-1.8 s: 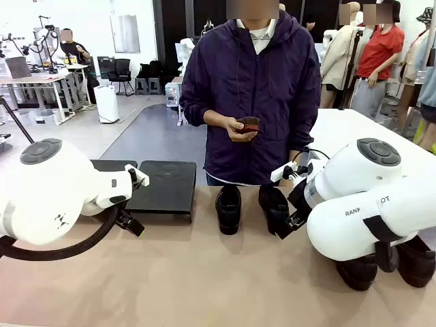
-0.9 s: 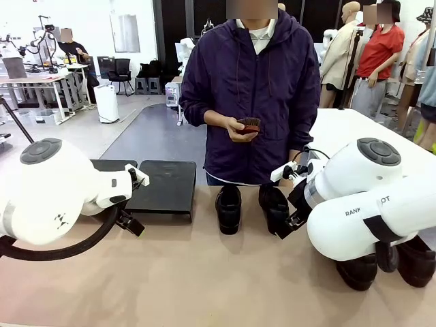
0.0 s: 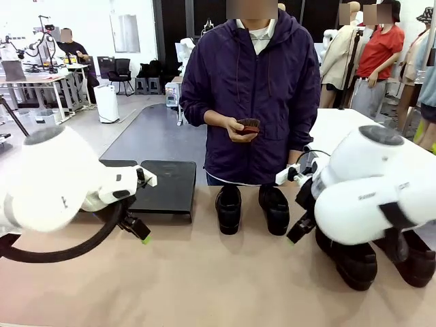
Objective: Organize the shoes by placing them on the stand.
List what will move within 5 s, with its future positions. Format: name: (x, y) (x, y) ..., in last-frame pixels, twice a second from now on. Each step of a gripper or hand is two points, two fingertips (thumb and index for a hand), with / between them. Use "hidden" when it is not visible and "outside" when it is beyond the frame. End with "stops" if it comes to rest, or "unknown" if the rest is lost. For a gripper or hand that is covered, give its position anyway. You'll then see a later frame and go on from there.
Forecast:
black leather shoe: (228, 209) (228, 209) (228, 209) (228, 209) (228, 209) (228, 209) (229, 207) (230, 205) (235, 167) (235, 143) (234, 138)
red-brown shoe brush: (248, 126) (248, 126) (247, 127) (245, 127) (240, 127) (236, 127) (233, 128) (231, 128) (222, 123) (216, 116) (214, 113)
hand on the left: (243, 127)/(257, 134) (244, 127)/(257, 134) (243, 127)/(256, 134) (240, 127)/(254, 135) (235, 128)/(249, 135) (230, 128)/(247, 133) (227, 128)/(244, 133) (225, 129)/(242, 133) (215, 123)/(232, 127) (208, 117)/(226, 121) (206, 114)/(224, 118)
hand on the right: (279, 190)/(283, 200) (279, 190)/(283, 200) (278, 189)/(282, 199) (270, 184)/(274, 193) (244, 162)/(243, 170) (235, 177)/(240, 193) (235, 187)/(241, 205) (236, 196)/(242, 217) (242, 156)/(247, 178) (242, 132)/(247, 154) (241, 126)/(246, 149)
robot's left gripper: (145, 241)/(125, 226) (103, 193)/(80, 185) (3, 146)/outside outside outside stops
robot's right gripper: (310, 225)/(289, 241) (374, 191)/(359, 208) outside outside outside outside (431, 166)/(404, 170) (407, 170)/(381, 175) (390, 207)/(361, 213) (380, 233)/(351, 239) (378, 244)/(349, 251)

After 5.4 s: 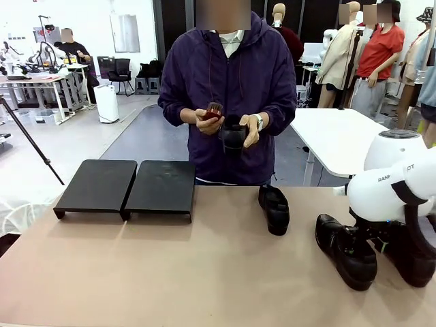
black leather shoe: (347, 252) (347, 252) (347, 252) (367, 241) (400, 223) (421, 208) (398, 210) (362, 213) (418, 208) (392, 215) (345, 225)
black leather shoe: (233, 136) (238, 134) (240, 133) (240, 132) (238, 131) (236, 135) (234, 158) (232, 199) (234, 209) stops
red-brown shoe brush: (213, 112) (227, 110) (234, 114) (232, 110) (228, 104) (224, 99) (222, 102) (223, 105) (225, 108) (227, 107) (230, 106)
hand on the left: (206, 112)/(223, 117) (224, 108)/(234, 108) (231, 113)/(243, 107) (229, 109)/(241, 107) (223, 103)/(235, 105) (218, 99)/(229, 104) (216, 102)/(227, 108) (217, 105)/(228, 111) (218, 107)/(228, 115) (221, 106)/(231, 114) (224, 105)/(235, 112)
hand on the right: (240, 124)/(245, 146) (246, 123)/(250, 145) (249, 122)/(252, 145) (248, 121)/(251, 144) (246, 120)/(249, 143) (245, 124)/(247, 147) (242, 148)/(244, 172) (241, 192)/(245, 214) (241, 203)/(247, 223) (246, 185)/(247, 199) (252, 162)/(248, 168)
robot's right gripper: (378, 251)/(348, 256) (370, 255)/(353, 258) (362, 256)/(360, 256) (373, 245)/(371, 245) outside outside outside (376, 215)/(374, 215) outside outside (385, 224)/(382, 223)

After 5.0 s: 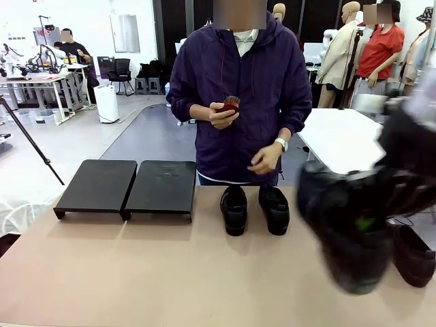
black leather shoe: (345, 225) (198, 271) (160, 277) (168, 277) (170, 273) (169, 275) (168, 277) (168, 279) (168, 282) (169, 284) (169, 286)
red-brown shoe brush: (230, 106) hidden hidden (230, 106) (230, 106) (238, 106) (245, 106) (249, 105) (248, 103) stops
hand on the left: (224, 105)/(235, 112) (223, 105)/(234, 112) (223, 105)/(234, 112) (223, 105)/(234, 112) (224, 106)/(235, 112) (232, 106)/(242, 112) (239, 105)/(250, 112) (243, 104)/(254, 111) (243, 101)/(253, 109) (242, 99)/(253, 106) (241, 98)/(252, 106)
hand on the right: (252, 162)/(248, 168) outside outside (277, 172)/(280, 183) (277, 172)/(280, 183) outside outside outside outside outside outside
robot's right gripper: (385, 224)/(382, 223) (230, 274)/(226, 274) (178, 293)/(175, 293) (187, 283)/(185, 283) (183, 274)/(181, 274) (180, 272)/(178, 272) (183, 274)/(181, 274) (185, 286)/(183, 286) (180, 291)/(176, 291) (189, 286)/(165, 282) (219, 258)/(179, 254)

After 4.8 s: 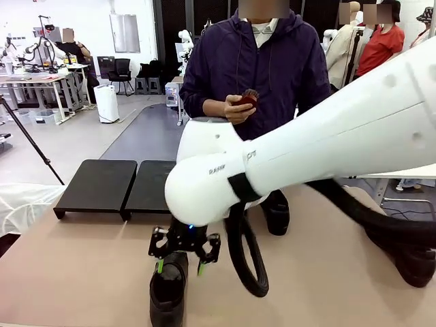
black leather shoe: (275, 209) (275, 209) (275, 209) (275, 209) (275, 209) (275, 202) (274, 157) (266, 140) (261, 128) stops
red-brown shoe brush: (247, 99) (245, 101) (244, 102) (244, 103) (245, 103) (243, 102) (241, 102) (234, 102) (229, 101) stops
hand on the left: (242, 97)/(253, 105) (240, 99)/(250, 106) (238, 100)/(248, 108) (238, 101)/(248, 108) (238, 102)/(248, 109) (236, 101)/(247, 108) (235, 99)/(246, 107) (229, 100)/(240, 107) (223, 99)/(234, 106) stops
hand on the right: outside outside (286, 198)/(297, 220) (284, 199)/(295, 221) (283, 200)/(292, 222) (284, 196)/(291, 217) (281, 146)/(288, 169) (273, 128)/(280, 151) (266, 114)/(275, 138) stops
robot's left gripper: outside outside outside outside outside outside outside (147, 229)/(105, 234) (215, 258)/(174, 261) (211, 255)/(170, 261) (211, 255)/(174, 266)
robot's right gripper: (196, 276)/(162, 271) (293, 231)/(254, 229) (402, 211)/(375, 197) outside/(435, 185) stops

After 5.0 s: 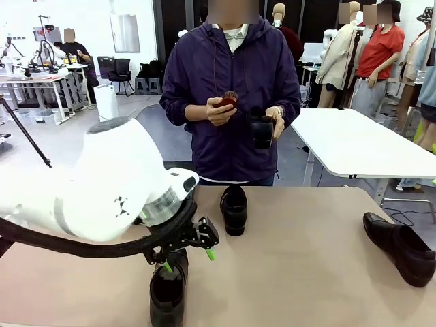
black leather shoe: (169, 286) (169, 286) (169, 286) (169, 286) (167, 284) (159, 276) (151, 268) (132, 250) (125, 242) (124, 231) (119, 181)
black leather shoe: (261, 128) (265, 129) (270, 130) (272, 130) (273, 128) (273, 127) stops
red-brown shoe brush: (228, 100) (246, 100) (257, 108) (259, 107) (259, 105) (260, 104) stops
hand on the left: (222, 99)/(233, 106) (241, 98)/(253, 95) (255, 103)/(266, 101) (256, 102)/(269, 100) (257, 101)/(269, 99) (258, 100)/(270, 98) (259, 99)/(270, 96) stops
hand on the right: (266, 114)/(275, 138) (271, 116)/(280, 140) (276, 118)/(284, 142) (279, 119)/(287, 142) (280, 116)/(287, 139) (281, 114)/(287, 138) stops
robot's left gripper: (211, 255)/(174, 266) (218, 273)/(181, 282) (214, 279)/(176, 289) (206, 282)/(178, 289) (192, 286)/(183, 288) (184, 288)/(183, 288) (174, 270)/(173, 271) (144, 242)/(143, 242) (138, 236)/(137, 236) (137, 233)/(136, 233) (124, 174)/(123, 174)

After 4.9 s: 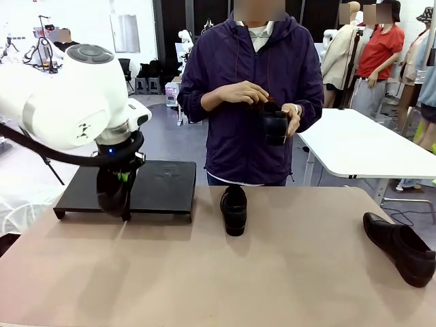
black leather shoe: (116, 183) (131, 177) (141, 176) (143, 179) (147, 181) stops
robot's left gripper: (125, 182)/(123, 182) (143, 166)/(142, 166) (147, 172)/(146, 172) (149, 175)/(148, 175) (153, 173)/(144, 172) (159, 170)/(137, 167) (176, 162)/(149, 162) (87, 155)/(74, 165) (13, 203)/outside (23, 208)/(1, 224) (22, 212)/outside

